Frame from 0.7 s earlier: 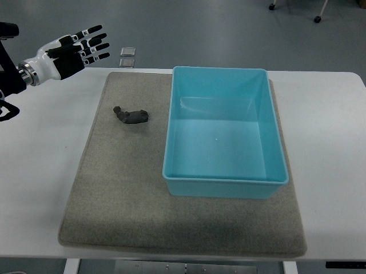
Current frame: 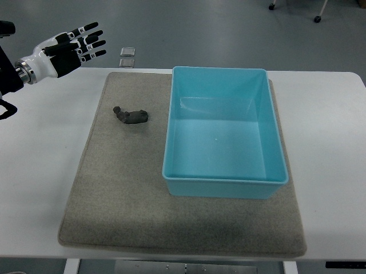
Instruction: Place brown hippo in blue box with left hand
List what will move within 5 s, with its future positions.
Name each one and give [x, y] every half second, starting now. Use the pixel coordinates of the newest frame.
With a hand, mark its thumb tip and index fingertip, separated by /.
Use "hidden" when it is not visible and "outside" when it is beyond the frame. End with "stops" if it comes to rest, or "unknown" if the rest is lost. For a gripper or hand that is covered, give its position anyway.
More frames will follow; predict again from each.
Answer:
brown toy hippo: [131, 116] [131, 116] [131, 116] [131, 116] [131, 116] [131, 116] [131, 116] [132, 116] [133, 114] [130, 108] [123, 98]
left robot hand: [97, 38]/[97, 24] [104, 60]/[106, 36] [111, 85]/[119, 50] [116, 110]/[137, 69] [122, 125]/[146, 87] [126, 128]/[148, 97] [127, 128]/[146, 104] [129, 126]/[144, 110] [131, 123]/[143, 110] [128, 116]/[139, 104] [122, 107]/[132, 94]

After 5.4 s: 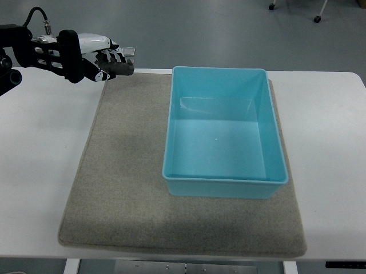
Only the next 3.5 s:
brown toy hippo: [116, 67] [161, 69] [199, 108] [203, 132] stops
left robot hand: [114, 77]/[125, 63] [158, 79]/[172, 65] [195, 117]/[210, 105] [199, 126]/[232, 84] [175, 65]/[184, 18] [131, 46]/[130, 17] [113, 40]/[116, 20] [96, 33]/[101, 23]

